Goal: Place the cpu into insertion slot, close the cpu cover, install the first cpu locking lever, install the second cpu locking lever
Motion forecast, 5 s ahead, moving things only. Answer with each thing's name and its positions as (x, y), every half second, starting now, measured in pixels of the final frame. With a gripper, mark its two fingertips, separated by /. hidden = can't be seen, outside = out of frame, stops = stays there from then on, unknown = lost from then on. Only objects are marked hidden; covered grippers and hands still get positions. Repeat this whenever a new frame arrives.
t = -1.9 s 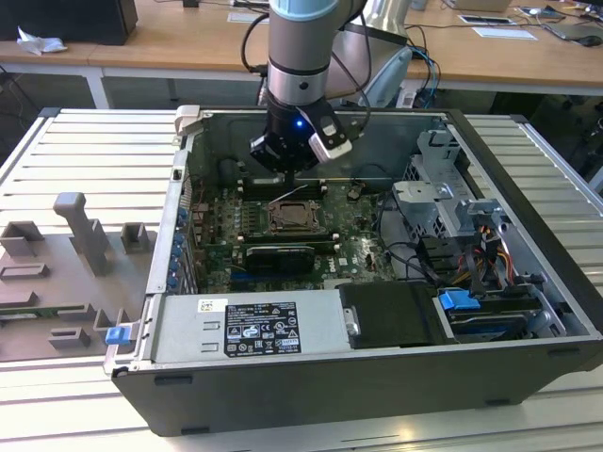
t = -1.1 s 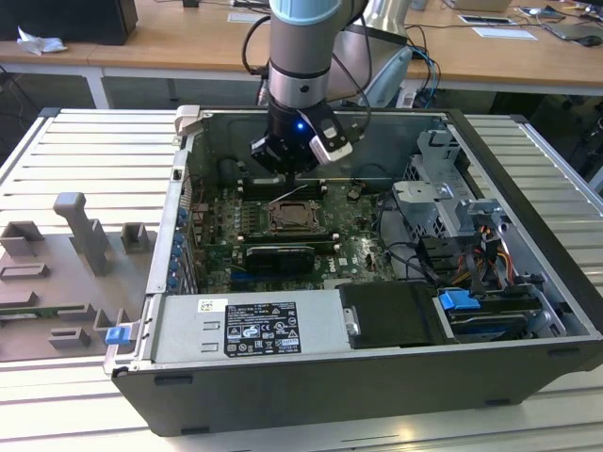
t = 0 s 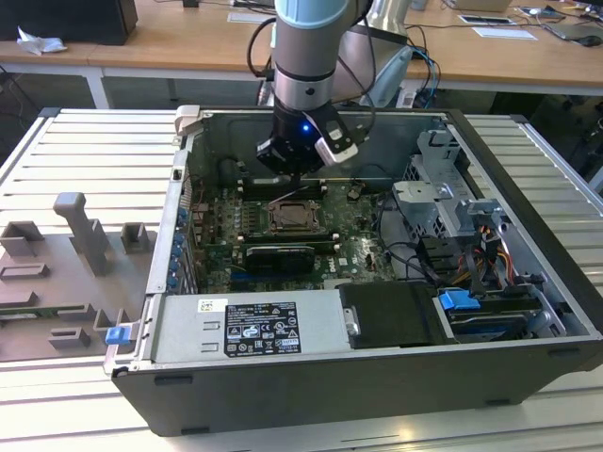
gripper: (294, 190)/(294, 190) (297, 191)/(297, 191) (299, 192)/(298, 192) (301, 194)/(300, 194) (301, 197)/(300, 197) stops

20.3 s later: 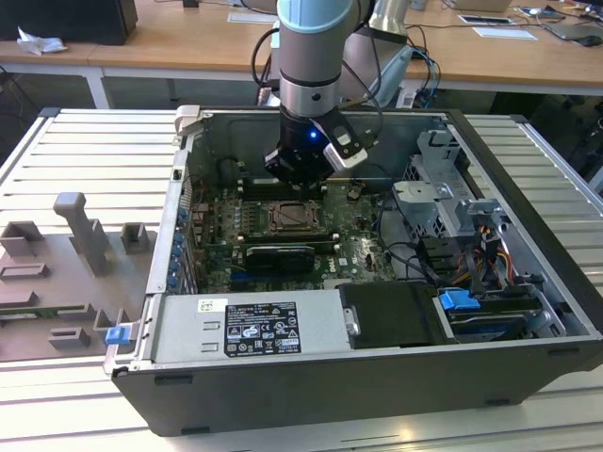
gripper: (304, 199)/(303, 199) (304, 194)/(304, 194) (305, 200)/(305, 200) (306, 205)/(306, 205) (306, 204)/(306, 204) (307, 207)/(306, 207) (308, 212)/(307, 212) (308, 210)/(308, 210) (309, 216)/(308, 216) (308, 218)/(307, 218) (308, 221)/(308, 221)

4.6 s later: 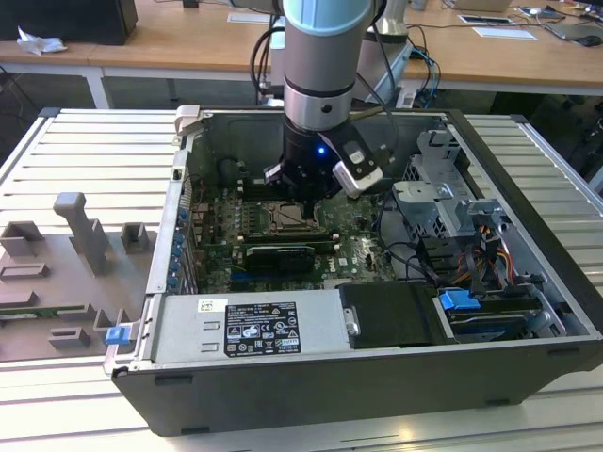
gripper: (308, 218)/(307, 218) (308, 221)/(308, 221) (309, 223)/(308, 223) (308, 225)/(307, 225) (306, 225)/(306, 225) (302, 224)/(301, 224) (299, 221)/(298, 221) (296, 221)/(295, 221) stops

